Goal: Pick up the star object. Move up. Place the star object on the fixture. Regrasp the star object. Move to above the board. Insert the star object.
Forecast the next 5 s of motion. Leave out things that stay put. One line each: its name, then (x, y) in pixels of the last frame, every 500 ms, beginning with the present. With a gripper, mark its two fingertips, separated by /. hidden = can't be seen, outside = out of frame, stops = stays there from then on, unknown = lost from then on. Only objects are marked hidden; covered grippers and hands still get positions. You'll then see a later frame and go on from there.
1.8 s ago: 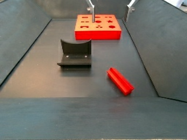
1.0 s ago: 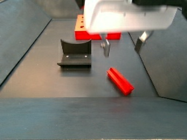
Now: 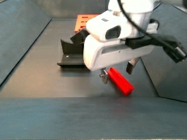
red star-shaped peg: (120, 81) (120, 81) (119, 81) (117, 82) (116, 81) (119, 72) (121, 61) (126, 44) (116, 24) (102, 12) (90, 7)
gripper: (106, 81)/(127, 73) (105, 86)/(124, 78) (110, 84)/(119, 81) (110, 83)/(118, 80) (109, 83)/(117, 79) (110, 74)/(119, 71) (111, 63)/(121, 60) (113, 49)/(124, 46) (107, 29)/(119, 28) (93, 14)/(105, 14) (83, 8)/(95, 9)

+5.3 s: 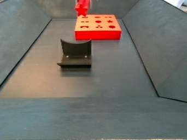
red star-shaped peg: (83, 6) (76, 12) (75, 13) (75, 18) (75, 31) (75, 44) (75, 50) stops
gripper: (78, 7)/(90, 8) (69, 14)/(80, 15) (69, 13)/(81, 13) (70, 14)/(81, 15) (71, 32)/(81, 32) (71, 47)/(80, 46) (65, 47)/(85, 47) (62, 35)/(84, 35) (60, 22)/(84, 22) (61, 4)/(85, 2) (61, 5)/(85, 3)

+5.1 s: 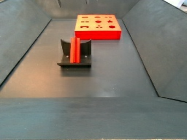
red star-shaped peg: (75, 50) (75, 50) (75, 50) (75, 50) (75, 50) (75, 50) (75, 50) (75, 50) (75, 50) (76, 43) (77, 27)
gripper: (61, 5)/(85, 3) (61, 7)/(86, 4) (61, 6)/(86, 4) (61, 4)/(87, 3) (61, 4)/(87, 2) (63, 19)/(88, 17) (65, 35)/(88, 34) (67, 46)/(88, 45) (66, 47)/(87, 46) (72, 40)/(82, 39) (72, 24)/(82, 23)

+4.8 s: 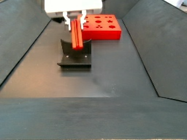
red star-shaped peg: (77, 34) (76, 15) (81, 5) hidden hidden hidden hidden (115, 1) (114, 3) (113, 6) (111, 8)
gripper: (72, 30)/(82, 30) (71, 13)/(82, 12) outside outside outside outside outside outside outside (110, 2)/(117, 3) (108, 4)/(115, 5)

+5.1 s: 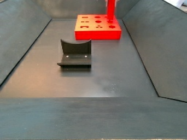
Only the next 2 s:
red star-shaped peg: (111, 8) (110, 12) (110, 12) (110, 13) (108, 16)
gripper: (107, 5)/(114, 6) (106, 8)/(113, 9) (106, 8)/(113, 9) (108, 8)/(114, 9) (105, 12)/(111, 13)

